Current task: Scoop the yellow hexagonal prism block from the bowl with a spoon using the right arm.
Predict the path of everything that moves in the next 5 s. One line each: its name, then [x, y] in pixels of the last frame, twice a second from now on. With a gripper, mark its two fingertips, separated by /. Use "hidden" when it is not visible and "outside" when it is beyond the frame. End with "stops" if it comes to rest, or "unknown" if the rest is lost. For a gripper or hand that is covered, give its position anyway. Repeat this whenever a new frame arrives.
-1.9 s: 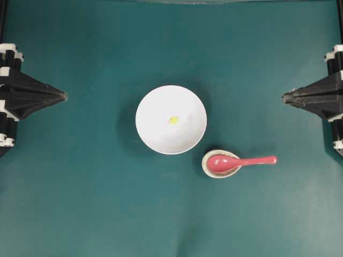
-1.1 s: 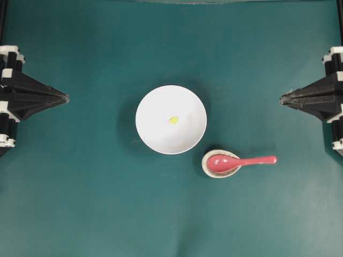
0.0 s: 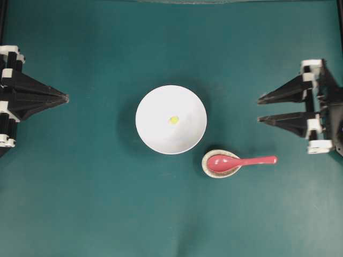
red spoon: [239, 162] [239, 162] [239, 162] [239, 162] [239, 162] [239, 162] [239, 162] [232, 152] [222, 134] [211, 122] [202, 116]
robot's right gripper: [264, 126]/[262, 92] [250, 144]/[248, 115] [256, 162]/[252, 134] [251, 171]/[249, 144] [251, 172]/[249, 145] [252, 173]/[249, 146] [251, 168]/[249, 151] [251, 164]/[249, 146] [238, 140]/[239, 123] [221, 128]/[224, 111] [214, 122]/[218, 106]

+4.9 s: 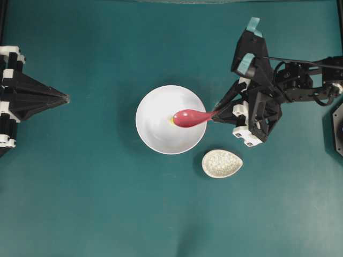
red spoon: [203, 116] [201, 114] [199, 112] [198, 110] [193, 115] [186, 119] [172, 118] [171, 116] [173, 114] [174, 109] [175, 105]
yellow hexagonal block: [174, 120] [174, 120] [174, 120] [173, 120] [169, 121] [163, 120] [151, 115] [149, 112] [151, 112] [152, 108] [153, 104]
robot's right gripper: [214, 123]/[218, 106] [213, 123]/[218, 107] [212, 118]/[220, 103] [207, 118]/[215, 104] [205, 122]/[213, 108] [193, 125]/[201, 110] [178, 120]/[185, 106] [175, 119]/[182, 104] [179, 117]/[186, 103] [185, 115]/[191, 101] [186, 113]/[191, 98]

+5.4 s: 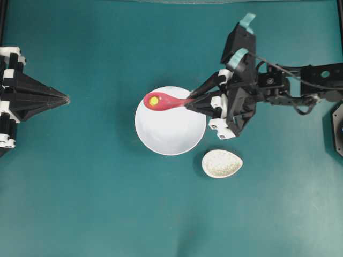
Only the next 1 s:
red spoon: [176, 102] [177, 98] [178, 95]
yellow hexagonal block: [154, 101] [158, 97] [161, 94]
robot's right gripper: [187, 109]/[192, 93] [192, 102]/[196, 85] [192, 103]/[196, 86]

